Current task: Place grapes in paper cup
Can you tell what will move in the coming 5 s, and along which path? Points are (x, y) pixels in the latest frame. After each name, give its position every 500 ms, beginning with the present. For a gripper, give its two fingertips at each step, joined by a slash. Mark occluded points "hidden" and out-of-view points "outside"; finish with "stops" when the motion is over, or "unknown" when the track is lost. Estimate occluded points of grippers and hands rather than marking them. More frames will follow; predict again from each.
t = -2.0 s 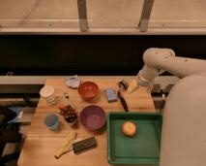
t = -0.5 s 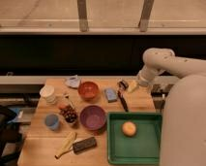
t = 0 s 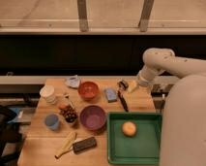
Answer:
robot's right gripper: (129, 92)/(147, 91) (129, 92)/(147, 91) (119, 91)/(136, 88) (99, 94)/(114, 88) (83, 102)/(98, 93) (83, 104)/(97, 95) (71, 108)/(85, 96) (62, 112)/(75, 99) (61, 116)/(73, 103) (65, 115)/(73, 107) (68, 110)/(72, 106)

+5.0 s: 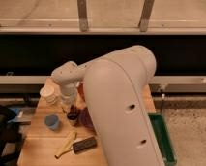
bunch of dark red grapes: (72, 112) (75, 107) (77, 98) (71, 81) (52, 76) (43, 78) (43, 83) (47, 85) (51, 86) stops
robot's right gripper: (68, 110)/(72, 106) (72, 103)/(76, 99) (74, 94)/(78, 90) (66, 79)/(70, 75) (47, 73)/(51, 68) (36, 74)/(39, 69) (38, 80)/(41, 76) (44, 82)/(47, 78) (44, 87)/(54, 78) (42, 91)/(52, 81) (41, 92)/(50, 82)

